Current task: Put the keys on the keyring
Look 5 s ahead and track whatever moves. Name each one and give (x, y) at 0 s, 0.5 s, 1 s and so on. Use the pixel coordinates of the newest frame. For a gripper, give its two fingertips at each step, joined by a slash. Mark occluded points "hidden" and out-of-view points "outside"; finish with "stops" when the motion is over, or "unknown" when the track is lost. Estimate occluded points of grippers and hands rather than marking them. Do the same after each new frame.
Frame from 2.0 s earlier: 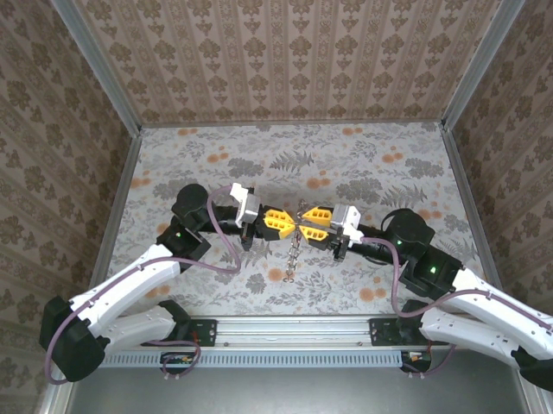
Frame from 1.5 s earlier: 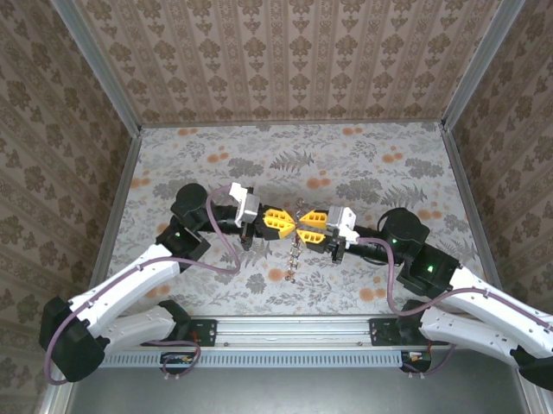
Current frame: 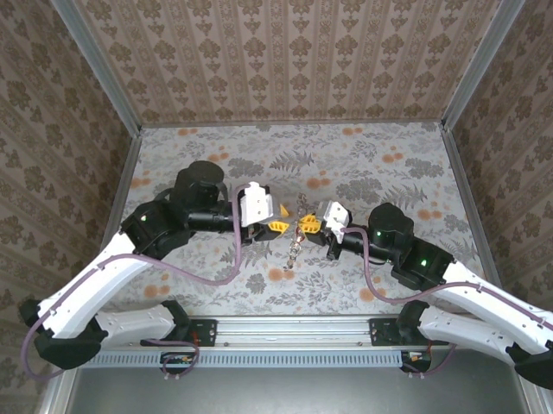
robot's left gripper: (287, 216)/(288, 226) (296, 219)/(297, 228) (297, 219)/(298, 227) (297, 217)/(298, 225) (298, 221)/(298, 221) (294, 223)/(294, 223) (295, 226)/(295, 226) (298, 225)/(298, 225) (301, 226)/(301, 226) (296, 218)/(296, 225) (299, 228)/(299, 231)

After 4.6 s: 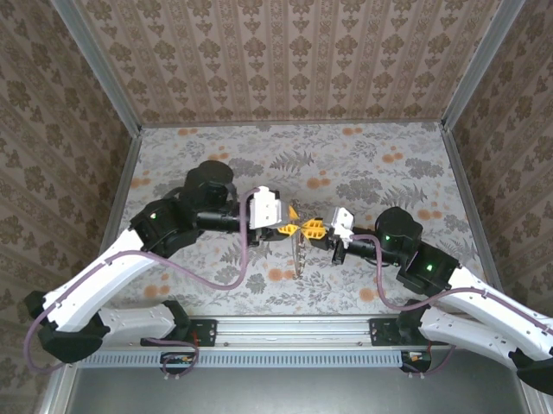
robot's left gripper: (297, 220)/(297, 228) (298, 228)/(298, 228) (295, 232)/(295, 232) (295, 232)/(295, 232) (298, 228)/(298, 228) (301, 223)/(301, 223) (305, 225)/(305, 225) (296, 212)/(297, 225) (297, 219)/(298, 230) (299, 226)/(299, 228) (294, 228)/(294, 228)

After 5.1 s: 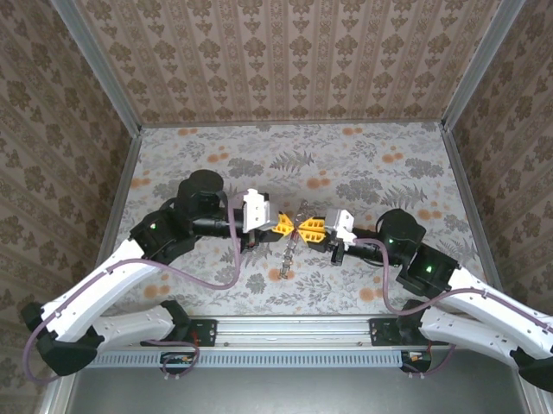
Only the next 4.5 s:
oval metal keyring plate: (293, 240) (292, 237) (291, 234) (281, 222) (281, 225) (285, 232) stops
key with red tag: (294, 235) (293, 233) (291, 230) (281, 218) (287, 215) (297, 215) stops
robot's left gripper: (293, 229)/(293, 229) (294, 230)/(294, 230) (291, 221)/(291, 221) (277, 211)/(277, 211) (285, 213)/(285, 213) (295, 214)/(295, 214) (280, 207)/(293, 219) (210, 200)/(241, 210) (152, 204)/(184, 198) (163, 204)/(193, 201)
robot's right gripper: (298, 231)/(300, 226) (299, 236)/(300, 233) (301, 233)/(304, 222) (326, 209)/(343, 197) (329, 208)/(352, 196) (332, 206)/(357, 196) (335, 209)/(365, 199) (359, 204)/(391, 202) (365, 198)/(396, 196) (374, 187)/(405, 189)

